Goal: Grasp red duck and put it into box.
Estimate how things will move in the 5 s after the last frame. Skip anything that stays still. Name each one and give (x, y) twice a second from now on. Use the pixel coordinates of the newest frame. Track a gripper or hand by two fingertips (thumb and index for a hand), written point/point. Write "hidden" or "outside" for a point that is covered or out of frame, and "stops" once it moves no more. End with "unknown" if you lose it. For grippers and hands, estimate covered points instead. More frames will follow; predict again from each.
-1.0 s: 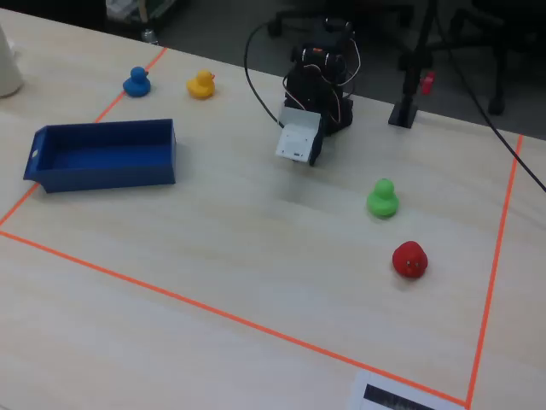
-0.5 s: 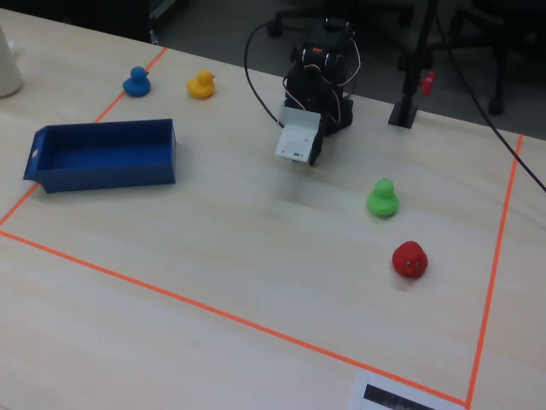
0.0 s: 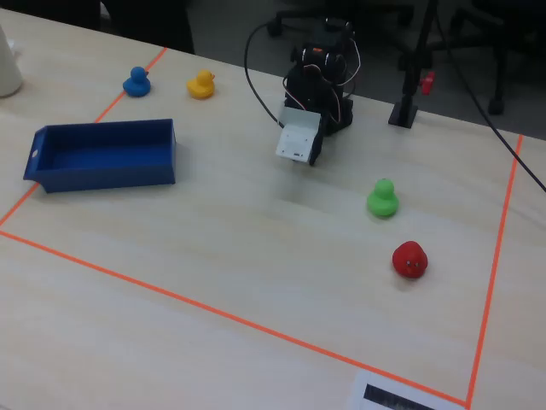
red rubber duck: (410, 260) (410, 260) (410, 260) (410, 260) (410, 260) (410, 260) (410, 260) (410, 260) (410, 260) (402, 262) (380, 259)
human hand on the left: outside outside outside (30, 3)/(20, 10) (36, 4)/(26, 12) (43, 3)/(32, 10) (45, 4)/(37, 13) (39, 2)/(30, 9) (38, 2)/(29, 8) (37, 1)/(28, 5) outside
gripper: (296, 163)/(306, 166) (296, 163)/(306, 166) (296, 163)/(306, 166) (296, 163)/(302, 164) (315, 180)/(321, 180) (376, 197)/(390, 194) (402, 226)/(420, 220) (398, 257)/(422, 250) (399, 267)/(422, 261) (399, 275)/(411, 272) (377, 270)/(383, 270)

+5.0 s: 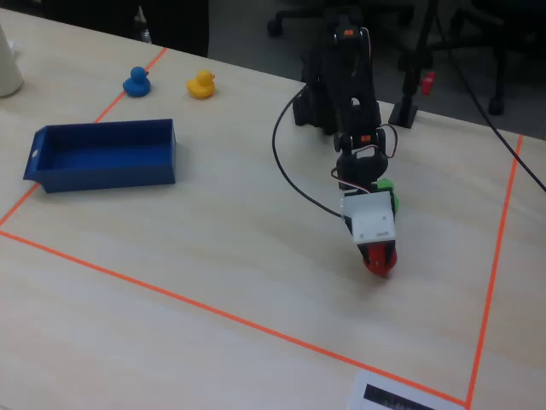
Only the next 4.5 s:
red rubber duck: (380, 259) (221, 166) (126, 107) (117, 139) (119, 146) (121, 153) (123, 157) stops
human hand on the left: outside outside outside outside outside outside outside outside (77, 14)/(64, 20) (83, 26)/(67, 36)
gripper: (377, 270)/(383, 270) (191, 167)/(195, 169) (108, 106)/(107, 108) (105, 142)/(105, 145) (109, 155)/(109, 160) (93, 112)/(91, 122) (258, 143)/(258, 143) (295, 162)/(295, 162) (295, 162)/(295, 162) unknown

